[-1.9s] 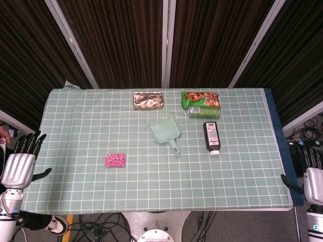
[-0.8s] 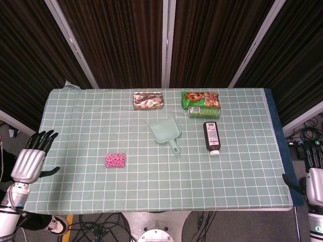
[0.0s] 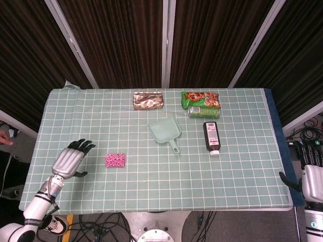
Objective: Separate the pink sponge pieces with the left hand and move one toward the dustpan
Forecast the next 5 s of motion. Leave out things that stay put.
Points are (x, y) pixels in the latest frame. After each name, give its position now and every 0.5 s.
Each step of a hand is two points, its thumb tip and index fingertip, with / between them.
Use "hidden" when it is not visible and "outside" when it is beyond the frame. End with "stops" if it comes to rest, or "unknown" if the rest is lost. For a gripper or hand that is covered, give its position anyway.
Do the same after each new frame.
pink patterned stack of pieces: (115, 160) (115, 160) (115, 160) (115, 160) (115, 160) (115, 160) (115, 160) (112, 158) (108, 155) (94, 141) (94, 134)
left robot hand: (87, 172)/(95, 145) (108, 171)/(118, 146) (112, 167)/(120, 143) (116, 168)/(123, 145) (118, 167)/(124, 147) (118, 168)/(124, 148) (118, 168)/(123, 148) (115, 166)/(119, 147) (110, 163)/(116, 144) (97, 148)/(100, 129) (93, 144)/(96, 122)
human hand: (6, 141)/(12, 144) outside outside (1, 142)/(3, 138) (1, 148)/(2, 145) (2, 143)/(4, 139) (2, 139)/(6, 135) (2, 155)/(5, 151) (1, 142)/(3, 139) (1, 132)/(3, 129) (1, 148)/(4, 144)

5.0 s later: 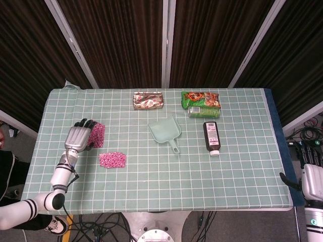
pink patterned stack of pieces: (113, 160) (113, 160) (113, 160) (114, 160) (114, 160) (115, 160) (115, 160) (116, 158) (119, 154) (123, 148) (130, 143)
left robot hand: (93, 144)/(96, 122) (103, 159)/(109, 138) (110, 168)/(117, 146) (112, 169)/(119, 149) (113, 169)/(120, 149) (113, 168)/(120, 148) (114, 167)/(121, 147) (115, 166)/(121, 145) (117, 162)/(123, 141) (121, 156)/(127, 135) (127, 151)/(134, 131)
right robot hand: (280, 173)/(295, 142) (280, 174)/(295, 142) (281, 174)/(296, 143) (282, 175)/(296, 144) (282, 175)/(297, 144) (283, 175)/(298, 145) (283, 175)/(298, 145) (282, 175)/(297, 145) (283, 175)/(298, 145) (285, 175)/(302, 145) (290, 175)/(307, 146)
human hand: (1, 148)/(4, 144) (1, 152)/(4, 148) (1, 135)/(5, 131) (1, 136)/(4, 131) (1, 145)/(6, 141) (1, 141)/(3, 138) (2, 138)/(6, 134) (5, 144)/(10, 140) (4, 146)/(9, 145) (3, 146)/(8, 144) (9, 141)/(13, 140)

